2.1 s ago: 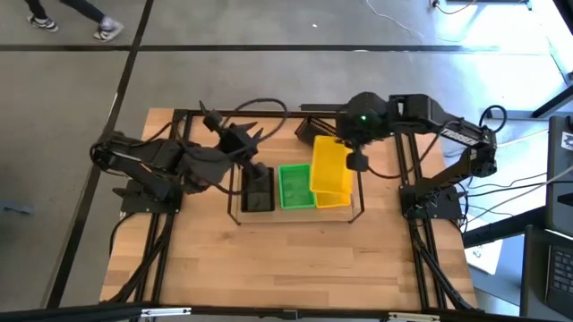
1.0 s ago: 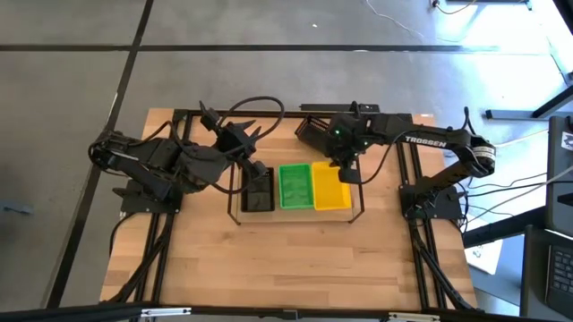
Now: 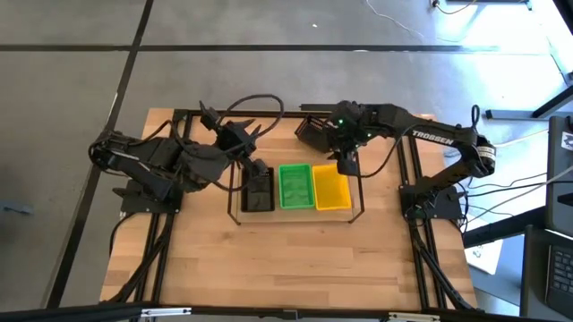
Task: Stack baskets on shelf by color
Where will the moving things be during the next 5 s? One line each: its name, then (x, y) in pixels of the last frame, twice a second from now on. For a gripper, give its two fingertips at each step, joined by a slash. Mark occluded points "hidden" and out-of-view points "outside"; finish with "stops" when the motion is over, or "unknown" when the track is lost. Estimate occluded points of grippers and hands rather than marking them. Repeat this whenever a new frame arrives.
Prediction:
black plastic basket: (318, 134) (318, 134) (318, 134) (318, 134) (318, 134) (318, 134) (316, 125) (313, 115) (305, 121) (274, 147) (254, 167)
robot's left gripper: (257, 117)/(261, 122) (262, 98)/(266, 102) (260, 90)/(263, 92) (261, 89)/(264, 92) (261, 90)/(264, 93) (261, 90)/(264, 93) (261, 90)/(264, 93) (260, 88)/(262, 91) (251, 80)/(252, 84) (238, 72)/(239, 77) (225, 105)/(224, 110)
robot's right gripper: (328, 160)/(327, 153) (331, 131)/(331, 124) (328, 108)/(331, 103) (322, 119)/(325, 115) (322, 121)/(325, 118) (323, 127)/(326, 124) (325, 126)/(326, 126) (323, 106)/(323, 106) (323, 114)/(324, 114) (289, 150)/(289, 150) (267, 174)/(267, 174)

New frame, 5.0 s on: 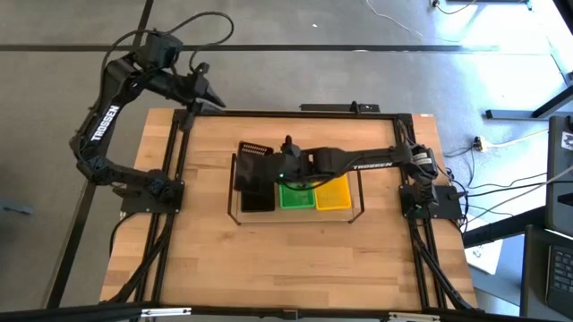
black plastic basket: (254, 167) (259, 179) (259, 183) stops
robot's right gripper: (267, 174)/(267, 174) (272, 184)/(272, 184) (272, 187)/(273, 188) (268, 183)/(271, 184) (268, 185)/(271, 185) (265, 181)/(269, 182) stops

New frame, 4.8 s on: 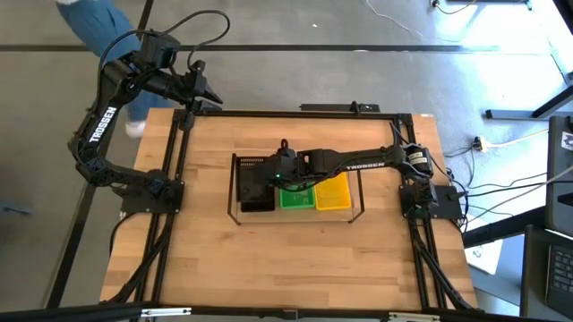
robot's left gripper: (223, 102)/(222, 107) (223, 102)/(222, 107) (222, 101)/(222, 106) (221, 101)/(221, 103) (203, 110)/(203, 110) (164, 124)/(164, 124) (160, 135)/(160, 135) (152, 141)/(152, 141) (170, 132)/(170, 132) (204, 131)/(204, 131) (213, 139)/(213, 139)
robot's right gripper: (267, 180)/(268, 180) (263, 176)/(268, 177) (260, 157)/(266, 157) (274, 124)/(274, 124) (357, 93)/(357, 93) (402, 119)/(402, 119) (412, 134)/(412, 134) (420, 141)/(420, 141) (413, 138)/(413, 138) (382, 147)/(382, 147) (367, 155)/(367, 155)

